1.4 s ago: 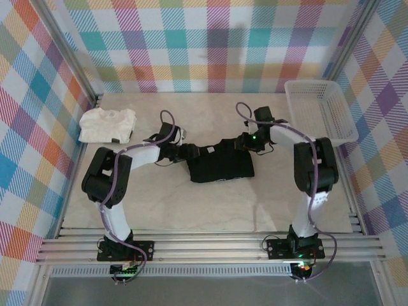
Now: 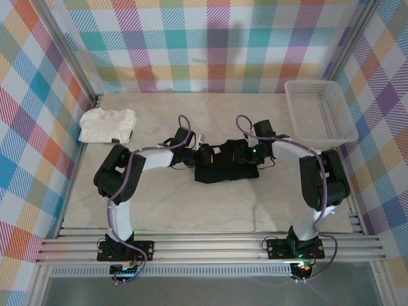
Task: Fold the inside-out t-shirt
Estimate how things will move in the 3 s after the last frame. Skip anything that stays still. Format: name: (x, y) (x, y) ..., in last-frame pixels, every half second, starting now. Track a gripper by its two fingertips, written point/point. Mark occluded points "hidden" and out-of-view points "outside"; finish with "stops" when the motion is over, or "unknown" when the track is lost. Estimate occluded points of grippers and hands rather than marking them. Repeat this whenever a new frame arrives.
black folded t-shirt: (225, 163) (170, 135) (126, 117) (112, 117) (106, 119) stops
robot's left gripper: (209, 161)/(211, 160) (156, 123)/(158, 124) (117, 99)/(119, 100) (98, 101)/(100, 102) (80, 106)/(99, 111) (102, 131)/(124, 121) (117, 160)/(138, 154)
robot's right gripper: (235, 159)/(243, 160) (234, 139)/(243, 140) (233, 141)/(241, 141) (231, 143)/(240, 144) (233, 143)/(242, 144) (251, 136)/(274, 134) (268, 155)/(290, 154)

